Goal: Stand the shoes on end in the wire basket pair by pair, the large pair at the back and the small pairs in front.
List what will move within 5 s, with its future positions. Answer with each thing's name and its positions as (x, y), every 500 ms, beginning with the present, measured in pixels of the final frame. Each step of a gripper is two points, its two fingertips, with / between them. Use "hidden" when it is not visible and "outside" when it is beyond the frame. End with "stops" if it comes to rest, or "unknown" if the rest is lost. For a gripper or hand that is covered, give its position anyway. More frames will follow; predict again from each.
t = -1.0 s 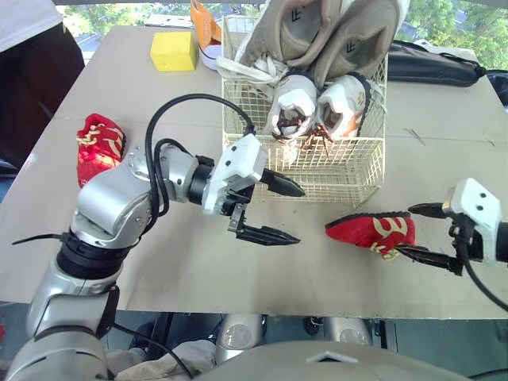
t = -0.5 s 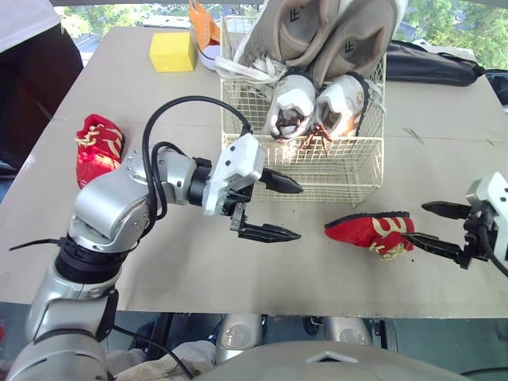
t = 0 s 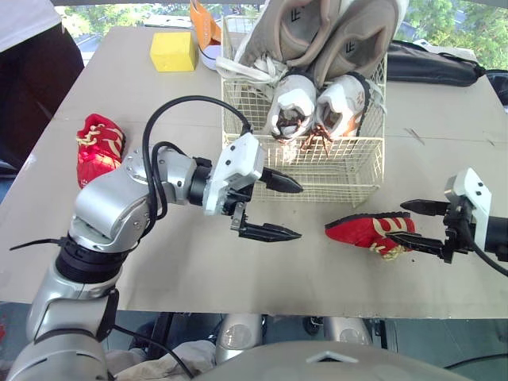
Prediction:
small red shoe with yellow laces: (373, 232) (377, 228) (380, 224) (383, 221) (382, 221) (383, 216) (392, 190) (401, 164) (394, 128) (346, 135) (329, 157)
small red shoe with yellow laces: (99, 154) (99, 154) (99, 154) (99, 154) (97, 155) (95, 157) (92, 160) stops
left gripper: (303, 190)/(302, 236) (303, 187)/(303, 231) (303, 185)/(305, 227) (305, 182)/(308, 222) (311, 179)/(314, 216) (313, 175)/(316, 211) (297, 169)/(300, 208) (281, 163)/(283, 205) (256, 157)/(259, 199) (224, 150)/(236, 188) (208, 148)/(225, 182)
right gripper: (400, 205)/(385, 234) (407, 204)/(397, 225) (414, 204)/(408, 216) (422, 207)/(417, 212) (435, 224)/(416, 227) (444, 231)/(415, 233) (435, 199)/(415, 202) (427, 167)/(415, 172) (409, 124)/(402, 132) (368, 129)/(358, 142) (368, 153)/(343, 178)

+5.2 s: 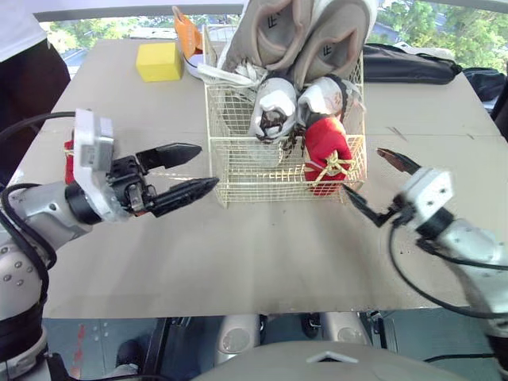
small red shoe with yellow laces: (327, 156) (336, 158) (339, 159) (344, 159) (340, 159) (342, 159) (345, 159) stops
small red shoe with yellow laces: (87, 164) (90, 160) (92, 158) (125, 165) (161, 193) (172, 203) (177, 206) (182, 209) (212, 186) (243, 163) (268, 144)
left gripper: (202, 148)/(219, 179) (117, 150)/(123, 162) (99, 156)/(101, 160) (126, 167)/(128, 171) (163, 191)/(165, 195) (172, 200)/(174, 203) (173, 203)/(176, 207) (175, 206)/(178, 210) (199, 182)/(204, 196) (224, 157)/(231, 181) (244, 137)/(252, 170)
right gripper: (376, 150)/(342, 184) (354, 136)/(341, 206) (357, 129)/(347, 215) (367, 141)/(352, 220) (352, 146)/(345, 220) (352, 153)/(343, 226) (356, 160)/(344, 234) (360, 167)/(344, 241) (370, 166)/(351, 235) (381, 166)/(358, 229) (390, 165)/(364, 224)

